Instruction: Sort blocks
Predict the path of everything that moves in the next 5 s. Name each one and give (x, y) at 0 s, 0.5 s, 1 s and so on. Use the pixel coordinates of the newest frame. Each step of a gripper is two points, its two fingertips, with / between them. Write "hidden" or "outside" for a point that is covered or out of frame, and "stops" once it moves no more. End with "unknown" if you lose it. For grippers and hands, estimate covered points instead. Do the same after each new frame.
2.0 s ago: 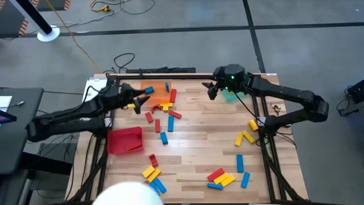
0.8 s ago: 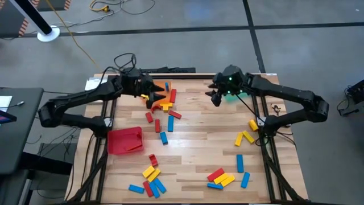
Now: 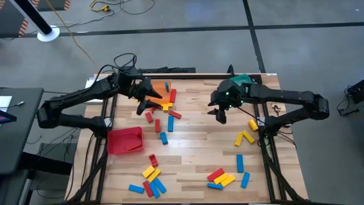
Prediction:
robot's left gripper: (162, 99)/(161, 106) (163, 108)/(160, 116) (163, 124)/(160, 132) (162, 138)/(158, 146) (165, 139)/(161, 147) (164, 139)/(159, 146) (164, 137)/(160, 145) (164, 136)/(160, 144) (161, 134)/(157, 142) (163, 124)/(160, 131) (166, 128)/(162, 135)
robot's right gripper: (207, 114)/(208, 106) (204, 119)/(205, 110) (215, 141)/(217, 134) (228, 144)/(234, 139) (231, 146)/(239, 143) (233, 144)/(241, 143) (231, 143)/(238, 142) (228, 144)/(229, 143) (216, 146)/(217, 145) (211, 146)/(212, 144) (209, 146)/(212, 141)

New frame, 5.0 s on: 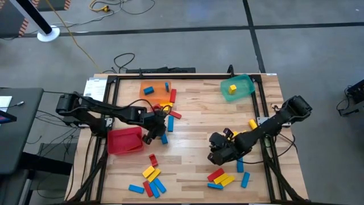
small yellow block: (166, 108) (166, 108) hidden hidden hidden hidden hidden hidden hidden hidden (183, 116)
robot's left gripper: (166, 128)/(162, 135) (169, 115)/(167, 122) (168, 111)/(166, 117) (169, 107)/(166, 112) (169, 106)/(165, 111) (169, 105)/(164, 110) (170, 106)/(164, 111) (169, 108)/(164, 112) (169, 110)/(166, 113) (176, 112)/(173, 116) (185, 116)/(181, 120)
robot's right gripper: (209, 146)/(212, 141) (206, 146)/(210, 138) (203, 146)/(207, 138) (203, 146)/(207, 138) (203, 146)/(206, 137) (202, 146)/(206, 138) (201, 147)/(204, 138) (200, 146)/(203, 138) (200, 146)/(203, 137) (195, 143)/(198, 133) (194, 130)/(197, 123)

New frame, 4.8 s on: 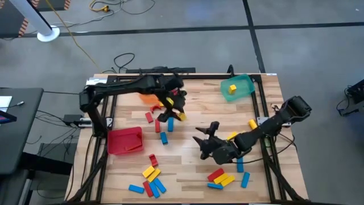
small yellow block: (182, 116) (186, 117) (189, 116) (187, 113) (186, 110) (185, 110) (185, 115) (185, 117) (186, 115) (196, 103) (206, 88)
robot's left gripper: (184, 116)/(180, 120) (186, 119)/(182, 123) (191, 115)/(187, 120) (193, 111)/(190, 115) (188, 105)/(184, 110) (186, 110)/(182, 114) (186, 113)/(182, 117) (186, 116)/(183, 120) (187, 113)/(183, 119) (170, 108)/(166, 117) (160, 130)/(156, 138)
robot's right gripper: (193, 136)/(196, 127) (193, 122)/(197, 115) (190, 122)/(194, 115) (190, 115)/(194, 109) (189, 113)/(193, 107) (184, 116)/(187, 110) (181, 118)/(183, 111) (182, 117)/(183, 112) (184, 115)/(185, 110) (194, 102)/(196, 97) (215, 86)/(219, 82)

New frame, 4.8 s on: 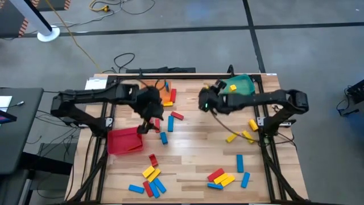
small yellow block: (206, 88) hidden hidden hidden (241, 92) stops
robot's left gripper: (163, 121)/(159, 130) (156, 138)/(152, 147) (153, 145)/(149, 153) (153, 146)/(148, 154) (152, 147)/(147, 155) (151, 146)/(147, 154) (152, 146)/(147, 154) (154, 146)/(149, 154) stops
robot's right gripper: (206, 90)/(209, 86) (225, 83)/(229, 80) (238, 84)/(243, 82) (240, 84)/(245, 82) (239, 85)/(246, 82) (234, 88)/(241, 85) (229, 117)/(234, 112) (231, 153)/(239, 148) (236, 163)/(244, 161) (238, 162)/(246, 160) (235, 163)/(243, 161)

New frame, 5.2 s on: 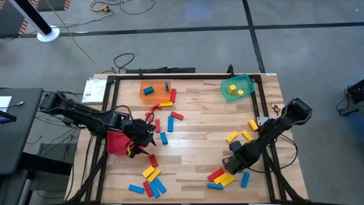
long blue block: (240, 163) hidden (193, 149) (180, 146) (179, 145) (180, 145) (181, 146) (183, 146) (178, 136) (164, 112) (155, 97)
robot's left gripper: (156, 146)/(150, 154) (160, 143)/(155, 151) (168, 143)/(163, 150) (171, 144)/(166, 151) (177, 142)/(173, 149) (179, 138)/(175, 145) (186, 140)/(181, 146) (185, 143)/(182, 146) (182, 144)/(180, 145) (166, 117)/(165, 119) (151, 89)/(151, 90)
robot's right gripper: (234, 163)/(241, 161) (222, 159)/(226, 157) (189, 150)/(191, 147) (177, 147)/(178, 143) (178, 147)/(178, 143) (180, 148)/(180, 144) (180, 147)/(180, 143) (181, 147)/(181, 143) (181, 148)/(181, 143) (193, 143)/(194, 134) (197, 150)/(198, 141)

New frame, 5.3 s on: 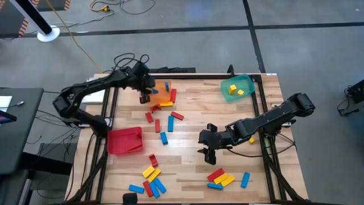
long blue block: (151, 89) (154, 90) (154, 93) (152, 96) stops
long red block: (177, 116) (177, 116) (177, 116) (177, 116) (177, 116) (177, 116) (177, 116) (177, 116) (173, 121) (168, 128) (167, 133)
robot's left gripper: (152, 89)/(152, 91) (155, 90)/(155, 92) (156, 90)/(157, 92) (154, 88)/(155, 93) (158, 96)/(158, 102) (155, 128)/(153, 134) (152, 140)/(150, 146) (153, 138)/(151, 144) (151, 124)/(150, 132) (153, 128)/(151, 135) (160, 130)/(160, 136)
robot's right gripper: (197, 152)/(198, 143) (197, 152)/(198, 143) (196, 152)/(198, 143) (196, 151)/(197, 143) (189, 139)/(192, 131) (182, 124)/(185, 117) (180, 120)/(183, 113) (178, 120)/(180, 116) (177, 120)/(178, 117) (170, 135)/(170, 132) (169, 138)/(169, 134)

